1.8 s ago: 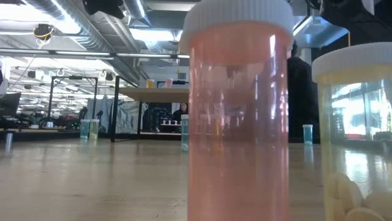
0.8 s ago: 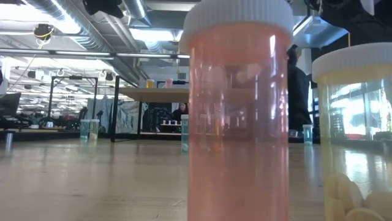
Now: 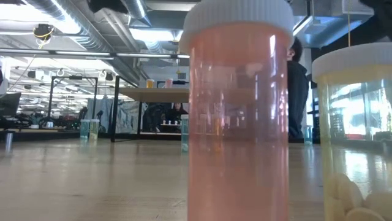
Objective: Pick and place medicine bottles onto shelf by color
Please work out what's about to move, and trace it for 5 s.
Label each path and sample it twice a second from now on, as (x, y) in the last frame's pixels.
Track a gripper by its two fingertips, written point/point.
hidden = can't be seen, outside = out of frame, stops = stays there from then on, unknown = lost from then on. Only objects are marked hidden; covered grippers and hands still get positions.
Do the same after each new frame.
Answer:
robot's left gripper: (133, 7)/outside (161, 1)/outside (179, 15)/(179, 7) (203, 23)/(202, 17) (218, 49)/(219, 44) (218, 55)/(220, 50) (223, 66)/(225, 62) (223, 72)/(225, 69) (227, 72)/(229, 70) (228, 79)/(230, 76) (229, 78)/(231, 76)
robot's right gripper: (238, 24)/(243, 30) outside outside outside/(288, 2) (281, 12)/(281, 18) (278, 15)/(279, 20) stops

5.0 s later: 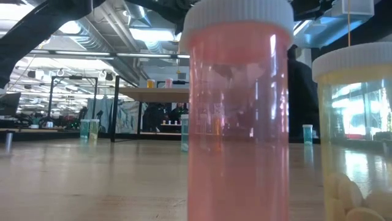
robot's left gripper: (229, 78)/(231, 76) (229, 78)/(230, 77) (215, 77)/(216, 76) (202, 83)/(203, 82) (204, 82)/(206, 81) (206, 82)/(207, 81) (201, 78)/(202, 77) (199, 68)/(200, 66) (204, 77)/(206, 76) (204, 81)/(206, 80) (204, 83)/(205, 83)

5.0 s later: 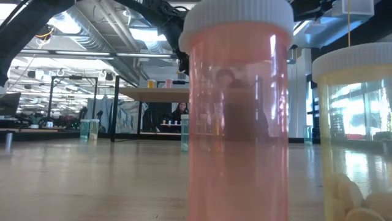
robot's left gripper: (204, 83)/(205, 83) (203, 84)/(205, 83) (204, 83)/(206, 82) (203, 83)/(206, 83) (202, 84)/(206, 83) (202, 79)/(206, 78) (201, 73)/(205, 72) (179, 57)/(182, 56) (158, 49)/(160, 44) (140, 29)/(142, 20) (122, 24)/(126, 13)

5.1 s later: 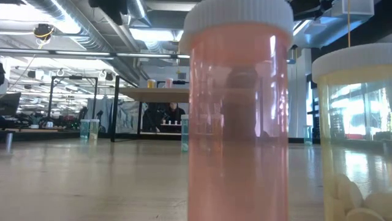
robot's left gripper: (120, 24)/(123, 14) (116, 22)/(119, 13) (113, 17)/(113, 7) (113, 16)/(114, 7) (113, 16)/(114, 6) (116, 15)/(116, 6) (137, 16)/(142, 9) (136, 22)/(142, 18) stops
robot's right gripper: (278, 15)/(279, 20) outside/(280, 9) outside/(306, 5) (317, 20)/(327, 26) (305, 58)/(316, 60) (301, 89)/(311, 90) (297, 99)/(305, 100) (298, 99)/(306, 100) (298, 99)/(306, 100) (298, 99)/(305, 100) (302, 106)/(309, 106)

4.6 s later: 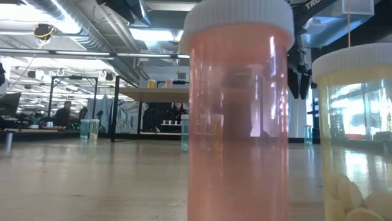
teal medicine bottle with white cap: (307, 134) (307, 134) (307, 134) (307, 134) (308, 134) (308, 134) (309, 134) (310, 134) (309, 132) (304, 119) hidden
robot's right gripper: (300, 102)/(307, 102) (302, 107)/(310, 107) (299, 107)/(310, 108) (301, 124)/(314, 124) (301, 132)/(315, 131) (304, 134)/(313, 133) (306, 134)/(312, 133) (309, 134)/(314, 133) (305, 133)/(310, 133) (300, 119)/(305, 119) (296, 93)/(300, 94)

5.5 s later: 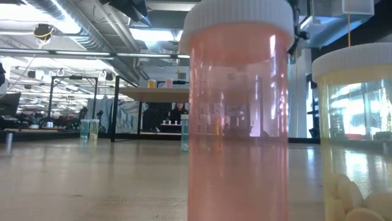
robot's left gripper: (141, 23)/(148, 18) (154, 40)/(162, 38) (157, 38)/(165, 35) stops
robot's right gripper: (280, 58)/(285, 60) (244, 38)/(248, 42) (237, 68)/(241, 70) (242, 78)/(246, 79) (242, 81)/(246, 82) (241, 82)/(245, 84) (240, 83)/(244, 84) stops

